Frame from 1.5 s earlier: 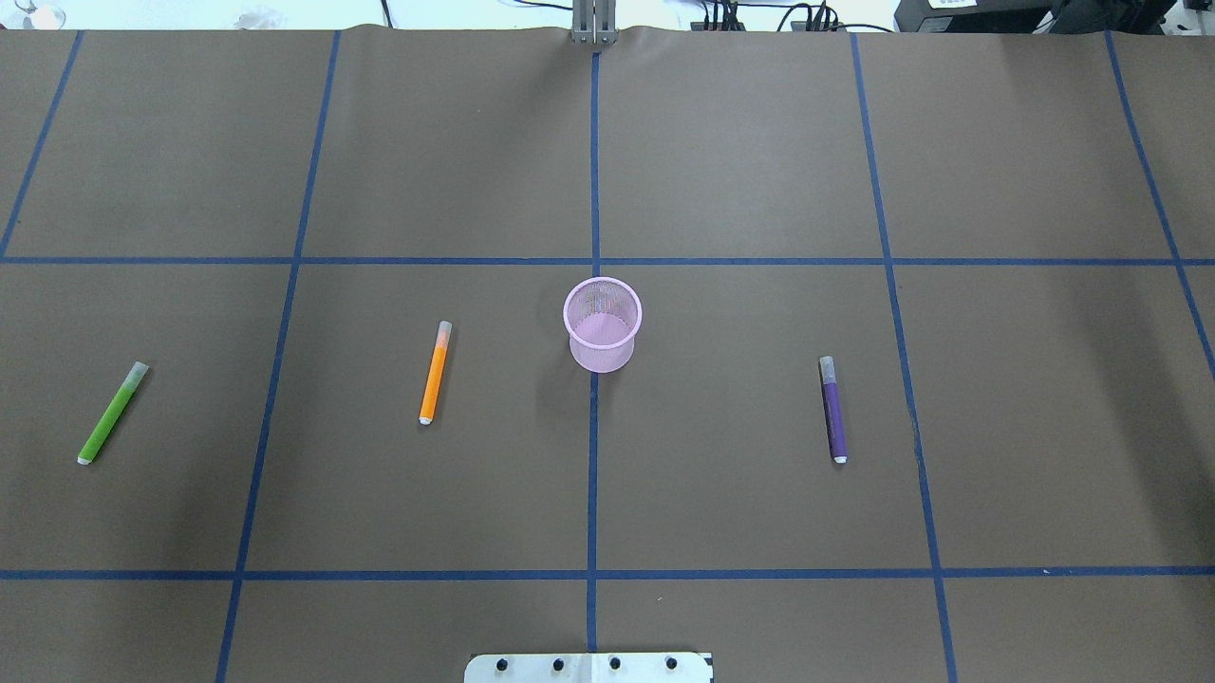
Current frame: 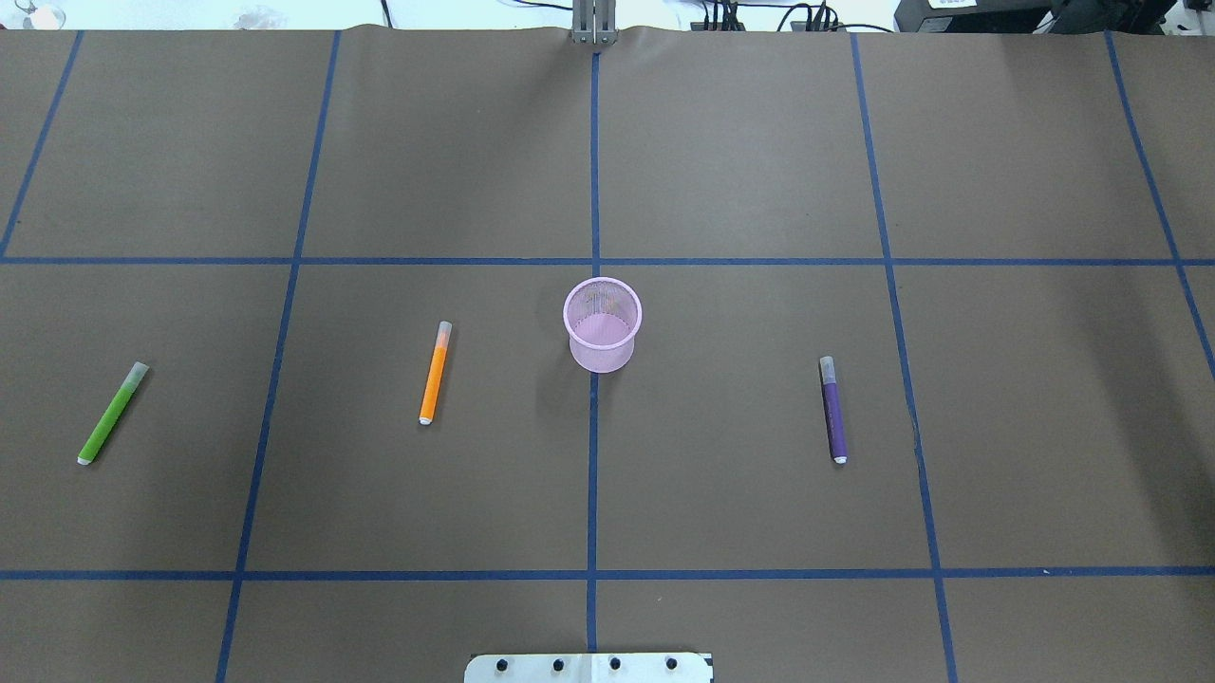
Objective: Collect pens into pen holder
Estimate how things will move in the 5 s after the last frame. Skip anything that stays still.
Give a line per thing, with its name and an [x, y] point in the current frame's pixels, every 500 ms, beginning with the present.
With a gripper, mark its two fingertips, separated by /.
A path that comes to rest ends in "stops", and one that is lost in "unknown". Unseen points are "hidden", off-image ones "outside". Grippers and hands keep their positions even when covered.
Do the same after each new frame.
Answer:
robot's left gripper: outside outside outside/[56, 326] [37, 351]/[111, 365] [68, 362]/[136, 377] [97, 376]/[157, 391] [104, 380]/[157, 393] [109, 382]/[154, 394] [113, 384]/[152, 394] [116, 387]/[149, 395] [126, 390]/[142, 394]

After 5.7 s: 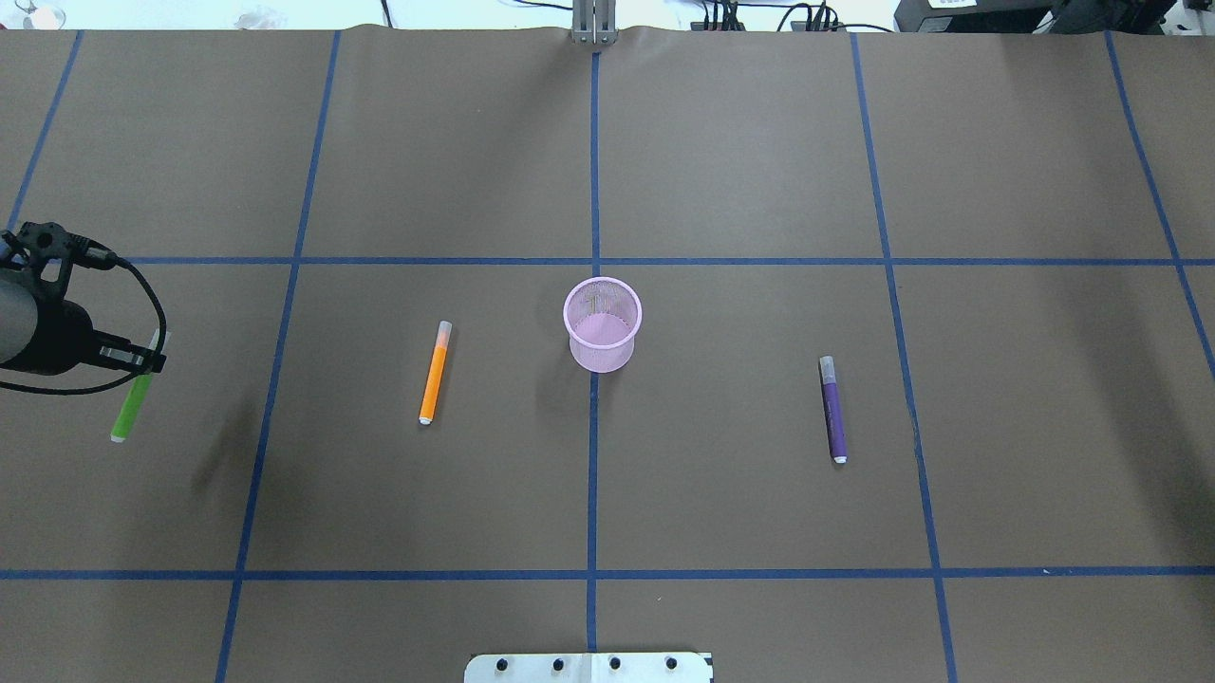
green pen: [139, 385] [168, 310] [273, 194] [337, 125] [376, 125] stops
robot's left gripper: [149, 362]/[161, 366] [176, 282]/[188, 286] [273, 167]/[286, 169] [339, 94]/[352, 95] [377, 96]/[390, 97] [381, 100]/[394, 102] stops

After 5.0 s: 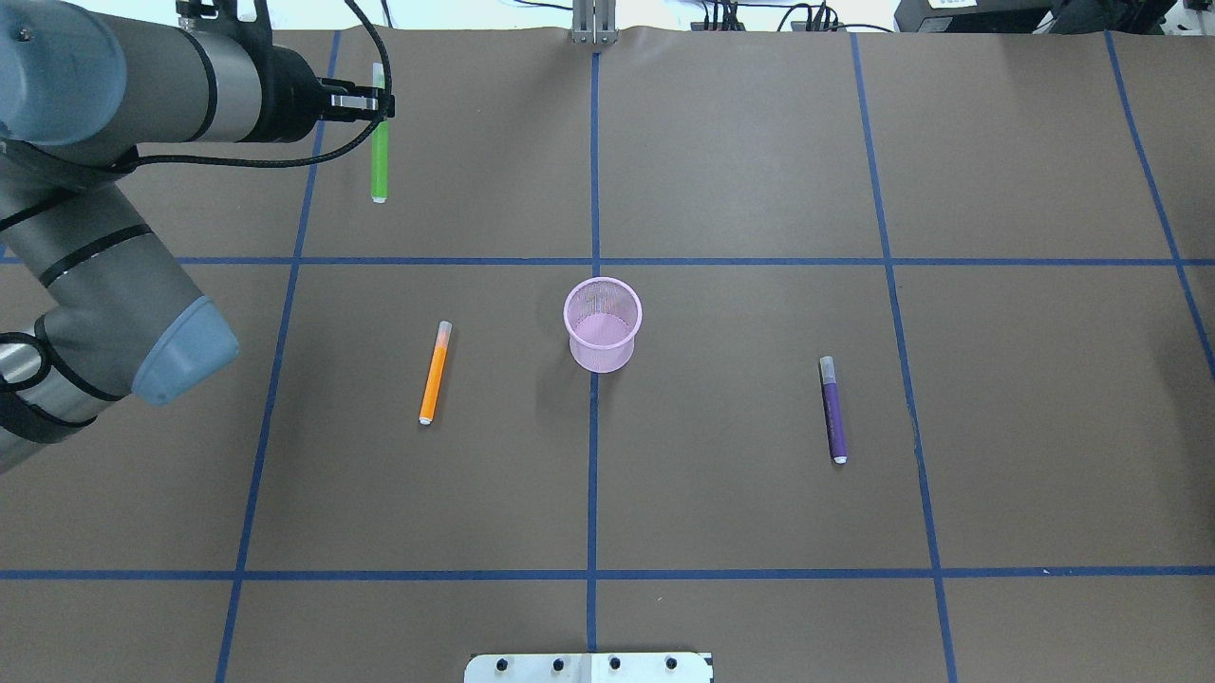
green pen: [378, 133] [381, 136] [382, 137] [395, 133] [453, 149] [527, 205] [564, 241] [583, 260] [602, 279] [611, 311] [611, 311]
yellow pen: hidden hidden hidden hidden [1213, 281] [1201, 244] [1188, 209] [1178, 187] [1169, 166] [1155, 138] [1136, 98]
robot's left gripper: [380, 106]/[393, 107] [382, 109]/[396, 111] [383, 109]/[396, 111] [386, 107]/[399, 109] [452, 115]/[465, 117] [527, 177]/[540, 179] [564, 219]/[576, 222] [605, 247]/[616, 250] [602, 257]/[614, 261] [587, 252]/[644, 269] [581, 218]/[649, 237]
robot's right gripper: outside outside outside outside outside [1187, 225]/[1198, 223] [1170, 182]/[1182, 180] [1158, 153]/[1170, 151] [1151, 138]/[1163, 137] [1144, 120]/[1155, 118] [1123, 74]/[1134, 71]

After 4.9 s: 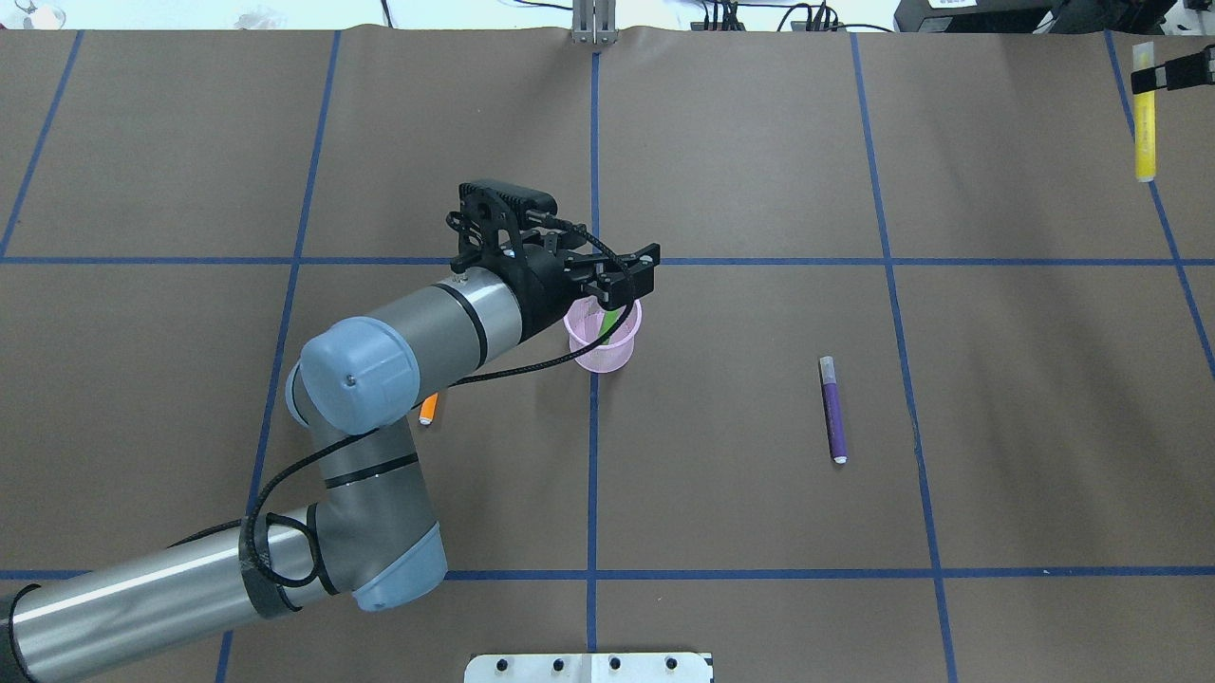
yellow pen: [1145, 112] [1096, 68] [964, 69] [739, 175] [682, 204] [625, 233] [612, 243] [611, 252] stops
robot's left gripper: [589, 233]/[657, 252] [522, 176]/[593, 187] [434, 153]/[504, 160] [370, 201]/[440, 207] [346, 254]/[418, 259] [360, 287]/[430, 294] [383, 326]/[451, 332] [405, 339]/[466, 346] [410, 344]/[464, 350] [416, 352]/[464, 358] [418, 357]/[460, 362]
robot's right gripper: [1133, 92]/[1144, 89] [1063, 28]/[1074, 25] [885, 51]/[897, 48] [740, 145]/[751, 141] [663, 197]/[676, 192] [610, 213]/[624, 207] [600, 223]/[614, 217] [599, 231]/[612, 225] stops

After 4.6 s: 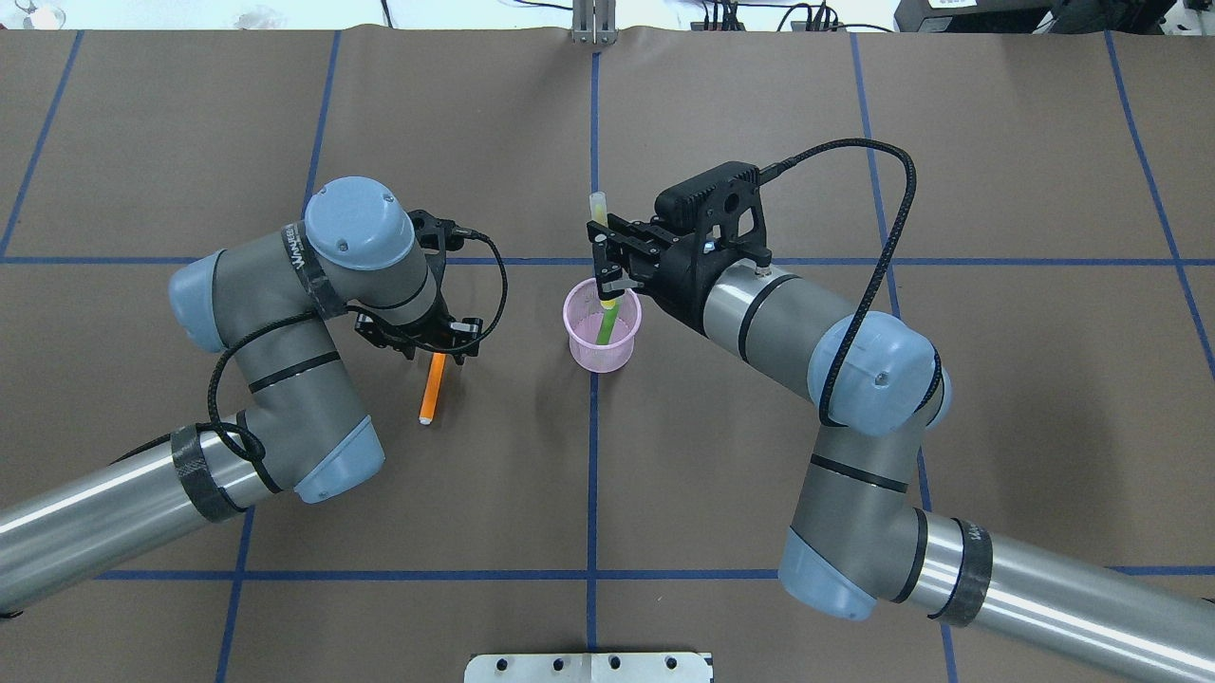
yellow pen: [604, 250] [604, 250] [604, 250] [604, 250] [600, 249] [596, 268] [593, 297] [600, 307] stops
orange pen: [435, 372] [436, 375] [436, 378] [437, 377] [426, 329] [417, 301] [411, 289] [408, 246] [408, 174] [421, 118] [438, 123]
robot's left gripper: [416, 353]/[463, 358] [420, 358]/[460, 363] [430, 368]/[455, 370] [435, 369]/[447, 370] [425, 318]/[438, 319] [414, 292]/[427, 293] [409, 283]/[423, 283] [408, 245]/[422, 245] [408, 164]/[422, 165] [419, 113]/[433, 114] [437, 119]/[451, 120]
robot's right gripper: [591, 230]/[604, 224] [590, 230]/[603, 224] [590, 230]/[603, 224] [590, 230]/[603, 224] [591, 227]/[604, 222] [578, 249]/[591, 243] [573, 272]/[597, 261] [560, 277]/[629, 249] [682, 238]/[755, 222] [782, 264]/[853, 260] [783, 315]/[851, 313]

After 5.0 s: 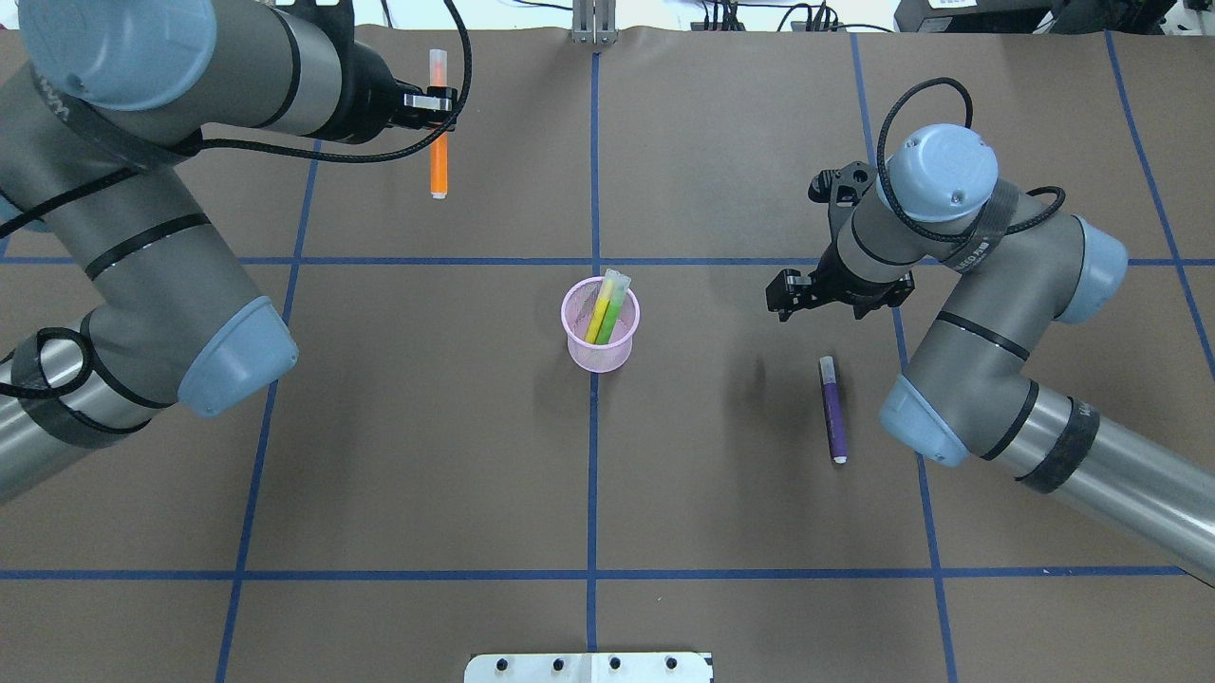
orange pen: [438, 123] [446, 133] [454, 142] [458, 146] [458, 146] [462, 145] [513, 161] [572, 189] [583, 208] [585, 235] [588, 265]
purple pen: [833, 410] [833, 410] [833, 410] [833, 410] [833, 410] [831, 407] [828, 381] [825, 347] [820, 336] stops
robot's left gripper: [437, 119]/[451, 120] [452, 134]/[467, 135] [457, 141]/[471, 142] [457, 142]/[471, 143] [457, 141]/[471, 143] [458, 141]/[472, 143] [507, 146]/[521, 148] [580, 189]/[593, 192] [583, 204]/[595, 207] [578, 228]/[589, 231] [587, 258]/[599, 262]
robot's right gripper: [783, 316]/[851, 313] [790, 352]/[858, 352] [791, 377]/[856, 376] [804, 386]/[844, 386] [809, 392]/[839, 392] [817, 393]/[831, 393] [811, 374]/[824, 374] [812, 325]/[825, 325] [806, 316]/[819, 317] stops

